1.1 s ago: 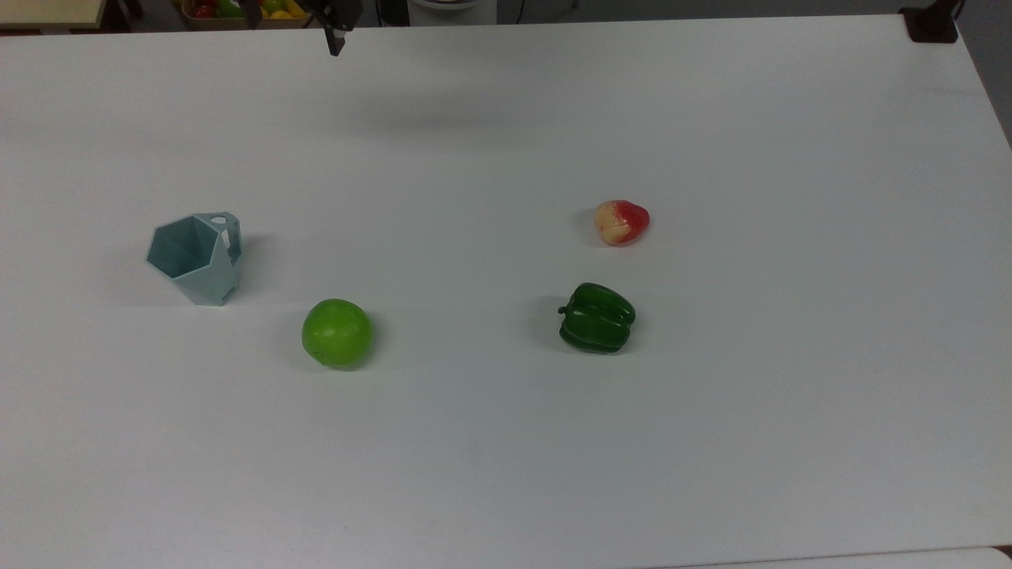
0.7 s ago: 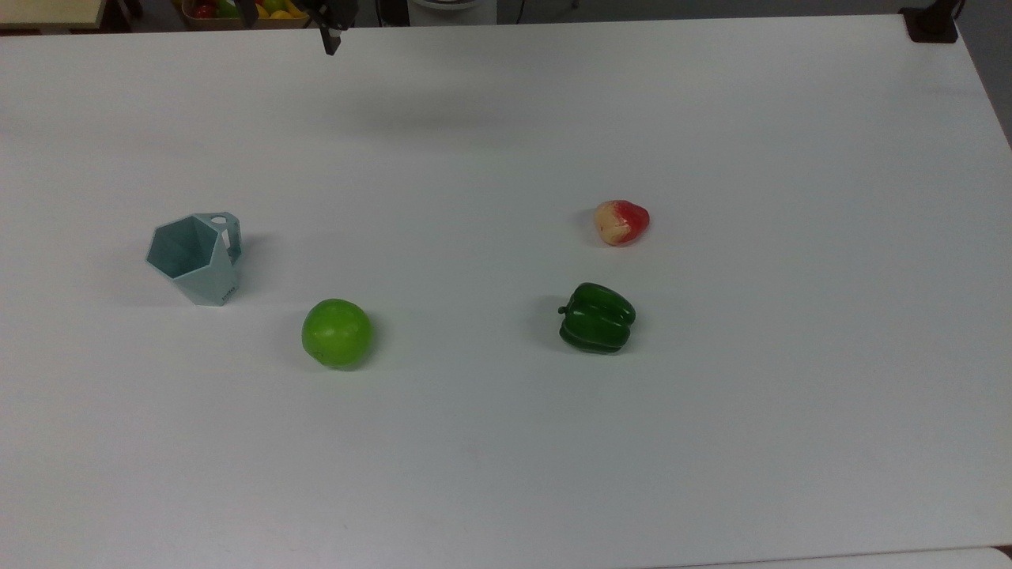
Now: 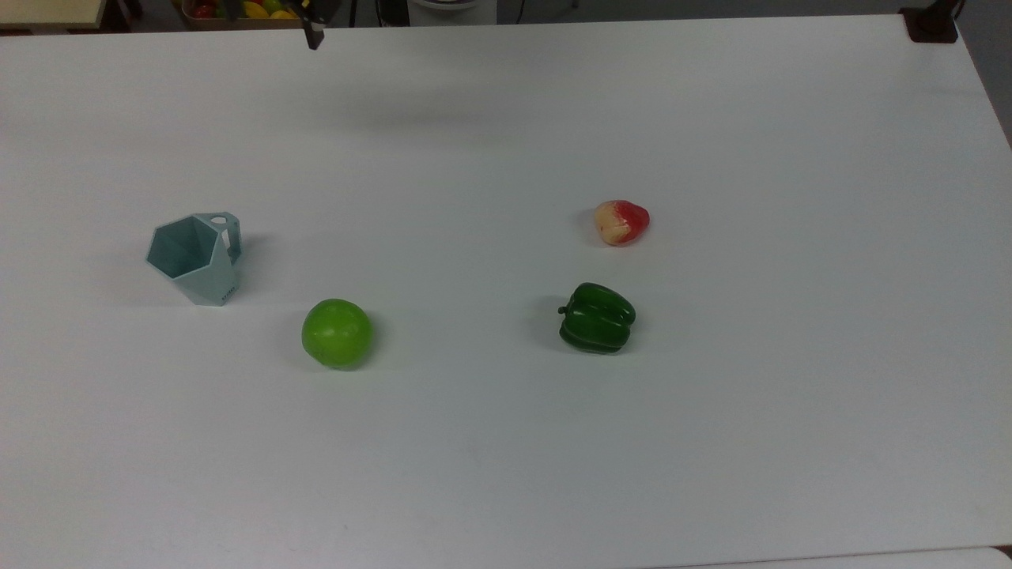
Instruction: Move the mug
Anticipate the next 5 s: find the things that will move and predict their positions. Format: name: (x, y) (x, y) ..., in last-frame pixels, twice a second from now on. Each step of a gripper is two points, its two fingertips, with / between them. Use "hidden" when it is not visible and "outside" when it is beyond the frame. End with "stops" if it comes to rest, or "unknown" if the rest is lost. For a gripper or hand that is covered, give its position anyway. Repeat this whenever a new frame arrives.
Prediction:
light blue hexagonal mug: (198, 258) (198, 258) (198, 258) (198, 258) (198, 258) (196, 258) (188, 260) (175, 262) (173, 264) (188, 250) (269, 228)
gripper: (242, 26)/(315, 49) (192, 44)/(261, 68) (184, 107)/(246, 131) (188, 166)/(238, 195) (194, 206)/(238, 236) (201, 214)/(243, 243) (219, 240)/(243, 257) (224, 246)/(237, 255) (224, 247)/(235, 255) (223, 227)/(235, 234) (303, 201)/(318, 205)

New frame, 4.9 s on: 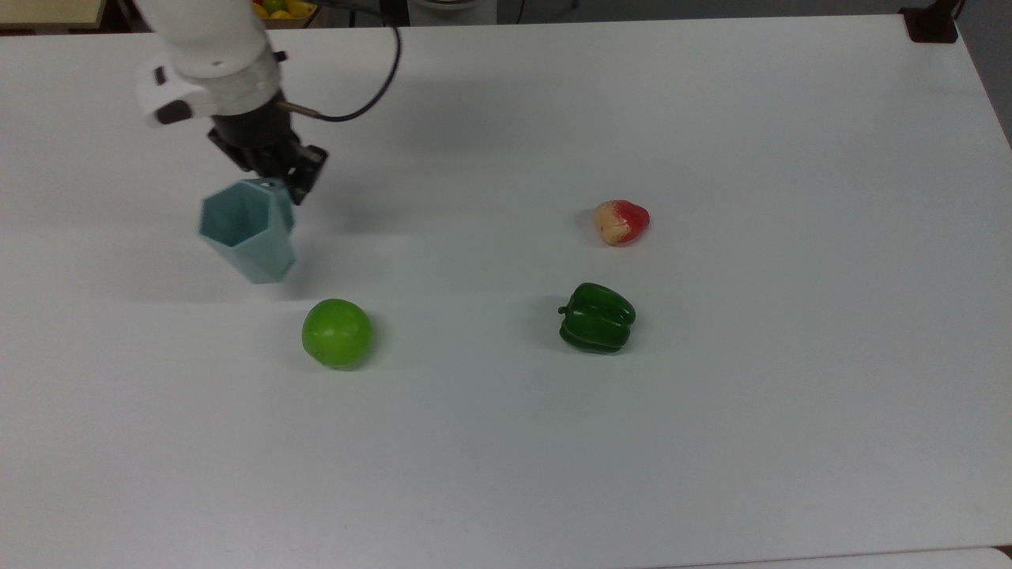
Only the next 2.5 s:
light blue hexagonal mug: (251, 228) (363, 231) (402, 262) (401, 303) (397, 313) (397, 313)
gripper: (288, 202)/(303, 207) (381, 197)/(399, 199) (410, 233)/(428, 234) (408, 277)/(425, 279) (399, 279)/(443, 284) (356, 204)/(431, 218)

